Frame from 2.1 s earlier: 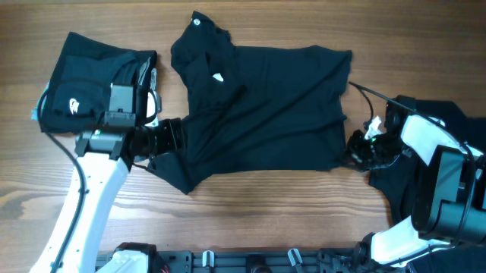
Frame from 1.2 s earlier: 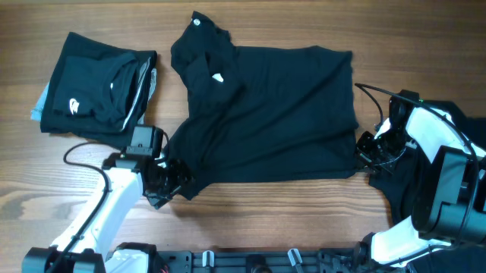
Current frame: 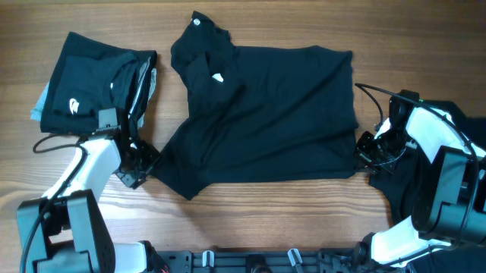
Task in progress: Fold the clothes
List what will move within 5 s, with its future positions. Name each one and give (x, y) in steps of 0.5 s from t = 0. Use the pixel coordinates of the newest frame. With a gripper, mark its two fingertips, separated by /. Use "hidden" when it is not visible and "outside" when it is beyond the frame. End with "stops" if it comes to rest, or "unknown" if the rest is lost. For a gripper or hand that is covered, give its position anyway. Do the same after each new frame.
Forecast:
black polo shirt: (258, 114) (258, 114) (257, 115) (254, 110) (238, 100) (219, 133) (239, 94) (265, 24) (251, 93) (244, 118) (228, 155)
robot's left gripper: (146, 178)/(161, 163) (151, 179)/(151, 178) (142, 172)/(142, 172) (143, 171)/(143, 171) (88, 98)/(88, 98) outside outside outside (122, 91)/(122, 91) (86, 112)/(86, 112) (37, 114)/(37, 114)
robot's right gripper: (359, 169)/(360, 170) (359, 170)/(362, 172) (351, 171)/(367, 182) (354, 178)/(354, 178) (405, 110)/(406, 110) (450, 82)/(450, 83) (444, 12)/(445, 12) outside (394, 97)/(394, 97) (411, 90)/(412, 91) (434, 71)/(434, 71)

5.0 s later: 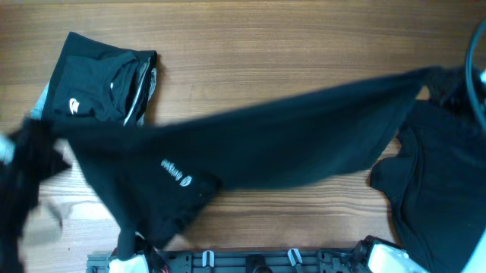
black polo shirt: (228, 155) (281, 46) (262, 19) (255, 64) (256, 78) (256, 92) (257, 97) (257, 97) (257, 97) (259, 97) (264, 97)
robot's left gripper: (37, 114)/(37, 114) outside (130, 24)/(130, 24) (153, 104)/(153, 104) (154, 169)/(154, 169) (151, 178)/(159, 175) (149, 121)/(157, 119) (147, 120)/(160, 115) stops
robot's right gripper: (434, 71)/(434, 71) outside (396, 32)/(397, 32) (360, 115)/(360, 115) (367, 138)/(367, 138) (370, 146)/(380, 151) (392, 125)/(393, 125) (403, 128)/(405, 130) (364, 109)/(378, 115) (356, 116)/(364, 119) (373, 124)/(374, 124)

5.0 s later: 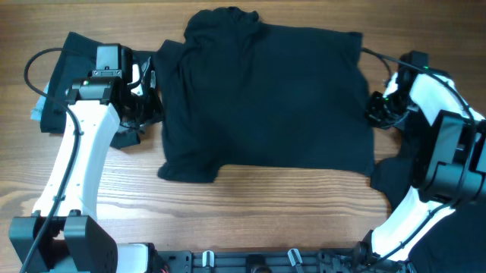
black polo shirt: (264, 97) (277, 98) (279, 99) (267, 106) (264, 108) (264, 108) (269, 109) stops
robot's left gripper: (145, 119)/(161, 113) (145, 118)/(164, 112) (176, 129)/(188, 126) (159, 152)/(159, 152) (152, 141)/(163, 134) (156, 99)/(165, 96) (153, 105)/(163, 102) (155, 102)/(170, 97) (161, 106)/(161, 106) (141, 105)/(154, 98) (154, 128)/(164, 123)
robot's right gripper: (373, 124)/(374, 124) (394, 129)/(404, 136) (412, 98)/(423, 107) (408, 99)/(419, 107) (387, 94)/(401, 101) (367, 103)/(380, 109) (372, 107)/(372, 107) (381, 110)/(381, 110) (381, 110)/(382, 111) (389, 102)/(398, 107) (390, 131)/(395, 135)

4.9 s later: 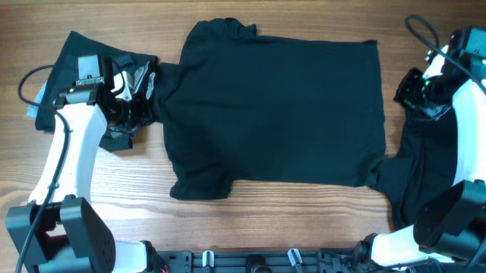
robot's left gripper: (146, 123)/(156, 118) (158, 131)/(170, 127) (158, 140)/(171, 136) (158, 162)/(170, 156) (169, 195)/(181, 186) (200, 209)/(202, 208) (192, 208)/(198, 203) (183, 202)/(196, 193) (186, 190)/(193, 183) (189, 191)/(197, 183) (191, 190)/(191, 190)
robot's right gripper: (398, 103)/(404, 107) (376, 176)/(379, 179) (409, 163)/(413, 171) (407, 145)/(414, 159) (392, 141)/(402, 155) (395, 138)/(406, 152) (396, 141)/(409, 158) (387, 152)/(401, 169) (388, 150)/(402, 168) (389, 149)/(403, 167) (387, 155)/(399, 171)

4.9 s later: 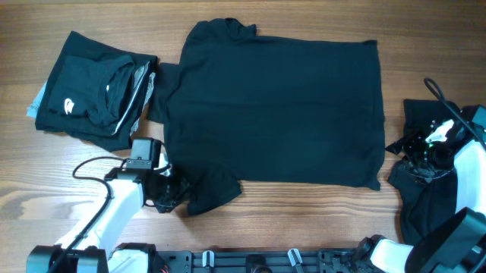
black polo shirt: (270, 111) (270, 111) (270, 111) (270, 111) (270, 110) (270, 105) (270, 98) (271, 98) (271, 100) (272, 104) (272, 108)
robot's left gripper: (193, 192)/(193, 192) (189, 185)/(189, 185) (189, 185)/(189, 185) (190, 185)/(190, 185) (188, 159)/(188, 159) (176, 147)/(176, 147) (171, 128)/(171, 128) (173, 147)/(173, 147) (174, 147)/(174, 147) (174, 151)/(174, 151) (174, 152)/(174, 152)
robot's right gripper: (388, 152)/(401, 169) (377, 174)/(393, 192) (372, 176)/(385, 191) (373, 172)/(373, 173) (379, 172)/(380, 173) (384, 163)/(385, 163) (375, 154)/(375, 154) (368, 161)/(380, 178) (361, 163)/(371, 178) (374, 176)/(374, 176) (363, 177)/(378, 193)

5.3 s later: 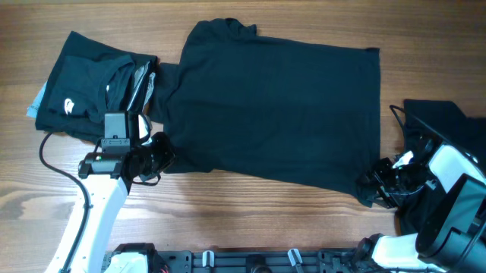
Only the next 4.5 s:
black polo shirt: (272, 108) (271, 107) (271, 101) (270, 96) (270, 92) stops
robot's left gripper: (174, 151)/(174, 151) (174, 151)/(174, 151) (177, 148)/(177, 148) (176, 124)/(176, 124) (180, 115)/(180, 115) (180, 101)/(180, 101) (176, 99)/(186, 95) (183, 122)/(209, 114) (205, 131)/(215, 128) (215, 122)/(215, 122)
robot's right gripper: (357, 186)/(369, 200) (370, 183)/(371, 183) (367, 170)/(367, 170) (368, 152)/(369, 152) (372, 138)/(372, 138) (376, 129)/(376, 130) (376, 117)/(381, 134) (366, 139)/(376, 154) stops

